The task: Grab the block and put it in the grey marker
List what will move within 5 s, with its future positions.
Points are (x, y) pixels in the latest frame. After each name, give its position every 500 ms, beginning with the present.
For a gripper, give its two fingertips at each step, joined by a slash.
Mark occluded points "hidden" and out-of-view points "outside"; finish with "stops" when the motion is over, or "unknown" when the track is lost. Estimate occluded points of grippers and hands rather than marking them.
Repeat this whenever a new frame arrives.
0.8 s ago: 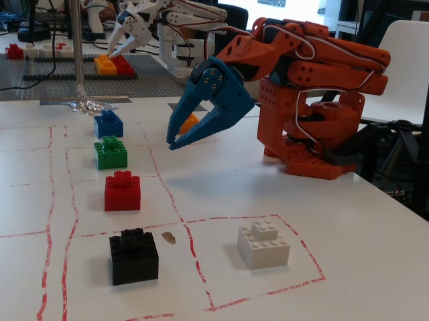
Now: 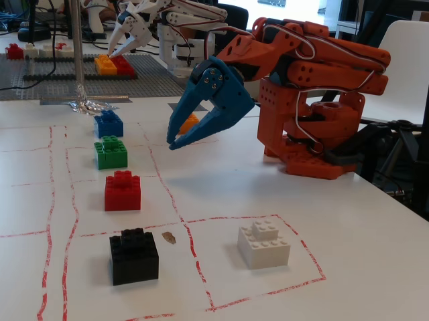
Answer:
green block: (111, 153) (111, 153) (111, 153) (111, 153) (111, 153) (111, 153) (111, 153) (111, 153) (116, 152) (134, 135) (170, 94)
gripper: (176, 149)/(176, 149) (176, 149)/(176, 149) (176, 149)/(176, 149) (182, 139)/(182, 139) (154, 130)/(151, 126) (148, 132)/(136, 116) (147, 144)/(135, 127) (149, 161)/(137, 143) (140, 163)/(132, 153) (151, 141)/(140, 132) (188, 101)/(178, 96)

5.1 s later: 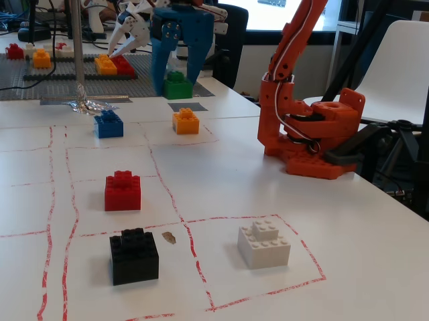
green block: (177, 86) (187, 87) (195, 89) (193, 94) (190, 99) stops
gripper: (193, 97)/(184, 92) (196, 85)/(191, 80) (205, 100)/(200, 94) (203, 110)/(198, 103) (208, 102)/(199, 91) (216, 77)/(209, 74) (177, 95)/(177, 95) (138, 86)/(138, 86) (173, 150)/(173, 150) stops

